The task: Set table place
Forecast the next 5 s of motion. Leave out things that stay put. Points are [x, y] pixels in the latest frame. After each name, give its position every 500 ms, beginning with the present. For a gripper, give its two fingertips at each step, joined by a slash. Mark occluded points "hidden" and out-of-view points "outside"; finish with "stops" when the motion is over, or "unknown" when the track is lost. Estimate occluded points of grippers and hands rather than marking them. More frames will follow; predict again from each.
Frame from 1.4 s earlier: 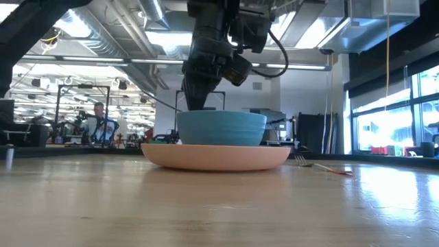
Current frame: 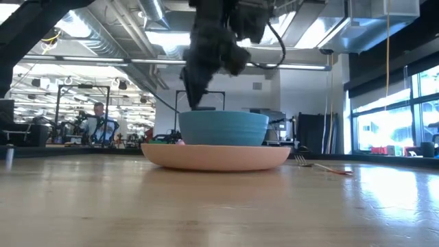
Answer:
robot's left gripper: [194, 114]/[196, 111] outside outside outside outside outside outside outside outside [89, 25]/[88, 24] [90, 36]/[88, 34]
robot's right gripper: outside outside outside outside outside outside [364, 3]/[357, 16] [364, 15]/[356, 28] [363, 18]/[356, 31] [361, 45]/[355, 56] [361, 44]/[355, 56]

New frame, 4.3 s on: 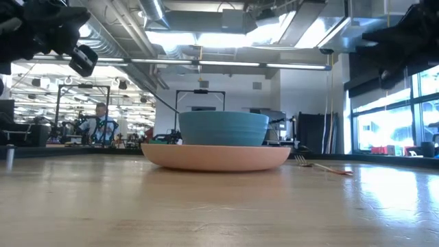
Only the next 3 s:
robot's left gripper: [89, 16]/[87, 14] [89, 35]/[89, 35] [91, 38]/[87, 33] [92, 39]/[86, 32] [93, 40]/[86, 31] [91, 38]/[87, 33] [90, 37]/[88, 34]
robot's right gripper: [362, 34]/[355, 45] [361, 44]/[355, 56] stops

